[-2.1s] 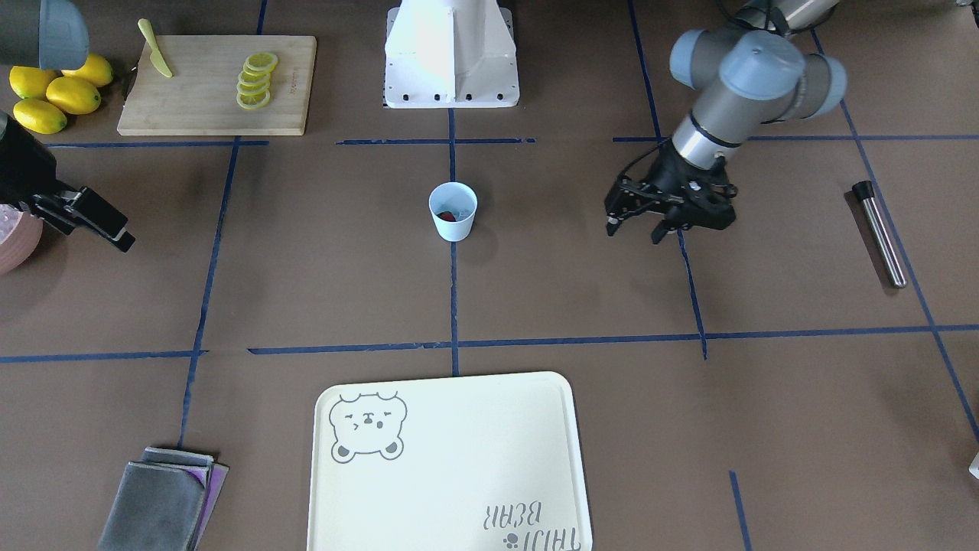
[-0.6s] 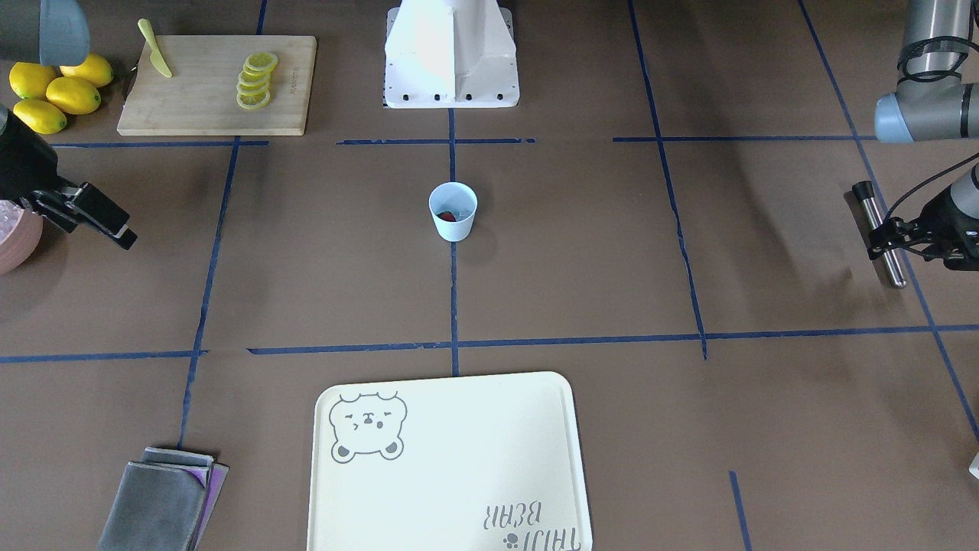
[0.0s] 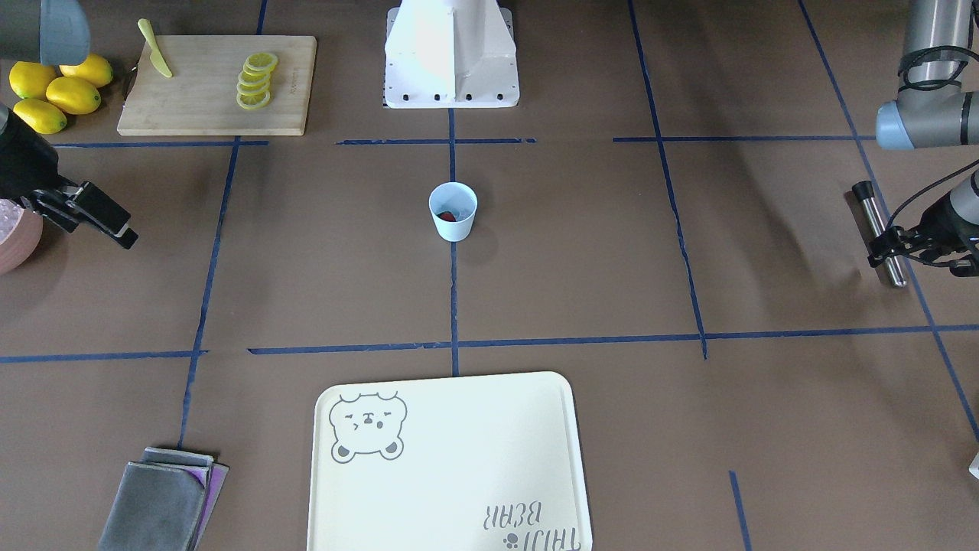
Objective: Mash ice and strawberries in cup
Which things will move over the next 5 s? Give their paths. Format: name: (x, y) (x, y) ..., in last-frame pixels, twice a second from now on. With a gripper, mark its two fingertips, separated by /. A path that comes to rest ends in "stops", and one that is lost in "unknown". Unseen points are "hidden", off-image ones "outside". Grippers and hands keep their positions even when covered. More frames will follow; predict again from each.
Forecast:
steel muddler with black tip: (880, 234) (880, 234) (878, 235) (865, 234) (817, 224) (704, 191) (580, 167) (456, 142) (453, 159) (451, 175) (447, 177)
robot's left gripper: (919, 261)/(871, 263) (914, 263)/(871, 265) (906, 266)/(874, 267) (882, 269)/(868, 269) (832, 265)/(818, 262) (714, 236)/(698, 227) (549, 212)/(533, 198) (463, 167)/(447, 151) (436, 153)/(420, 139) (444, 169)/(427, 157) (435, 178)/(418, 166)

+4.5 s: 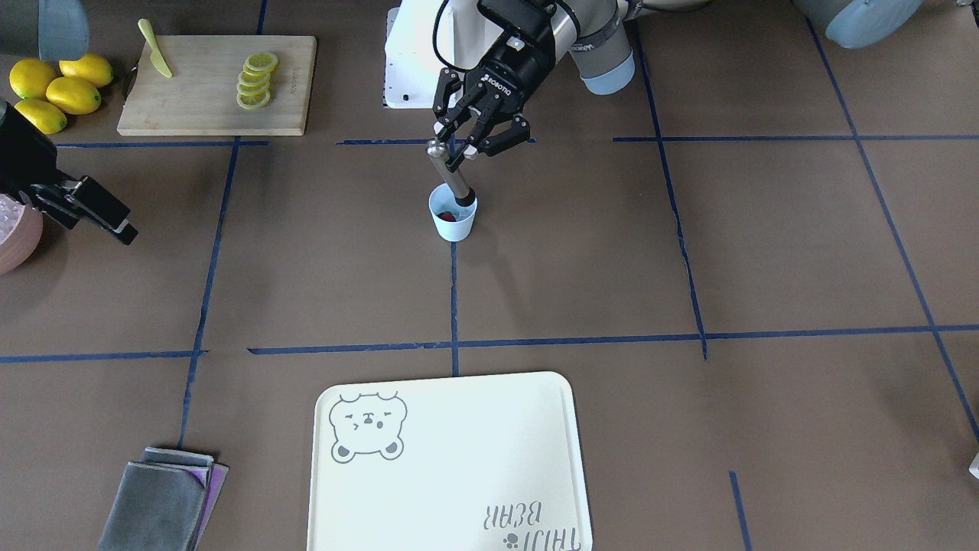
steel muddler with black tip: (451, 175) (447, 176) (443, 178) (439, 180) (439, 180) (439, 179) (455, 186) (497, 204) (538, 223) (670, 234) (780, 233)
robot's left gripper: (444, 169)/(427, 157) (435, 177)/(419, 166) (425, 172)/(410, 161) (426, 175)/(411, 164) (430, 185)/(415, 175) (432, 188)/(418, 177) (417, 154)/(402, 142) (439, 151)/(421, 140) (518, 229)/(500, 220) (671, 276)/(651, 268) (813, 262)/(793, 259)
robot's right gripper: (132, 239)/(79, 225) (132, 239)/(79, 225) (131, 240)/(78, 226) (131, 240)/(78, 226) (131, 240)/(78, 226) (131, 240)/(78, 226) (131, 240)/(78, 225) (129, 241)/(76, 227) (125, 250)/(72, 234) (123, 276)/(71, 262) (122, 280)/(71, 266)

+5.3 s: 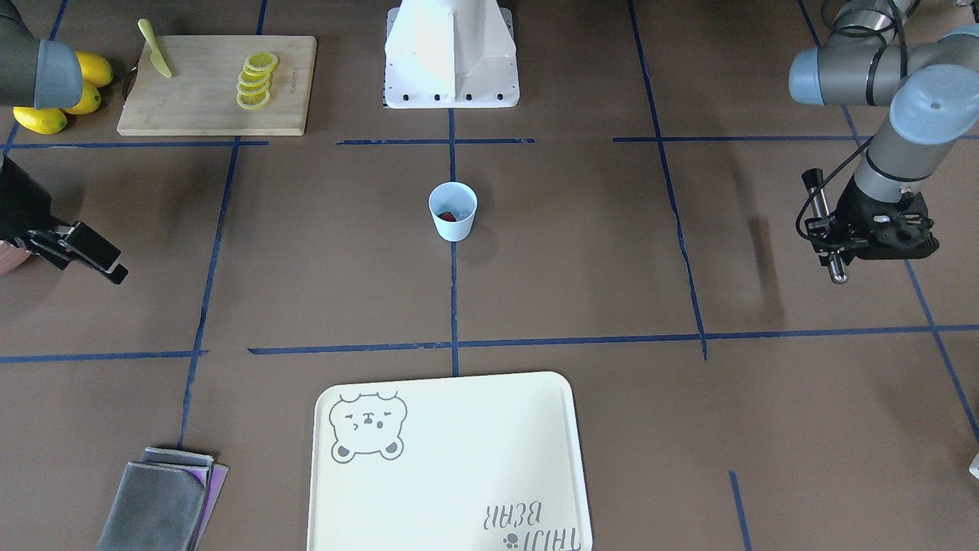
steel muddler with black tip: (826, 225) (841, 229) (854, 232) (864, 232) stops
robot's left gripper: (840, 262)/(822, 262) (860, 265)/(842, 267) (872, 270)/(855, 272) (886, 270)/(868, 272) (888, 266)/(871, 268) (887, 266)/(871, 268) (892, 265)/(865, 269) (899, 266)/(854, 271) (945, 252)/(900, 252) outside outside
robot's right gripper: (122, 279)/(71, 265) (122, 277)/(71, 264) (121, 276)/(70, 263) (122, 276)/(70, 263) (122, 276)/(70, 263) (122, 276)/(71, 263) (122, 276)/(71, 263) (118, 277)/(67, 264) (56, 285)/(2, 272) outside outside

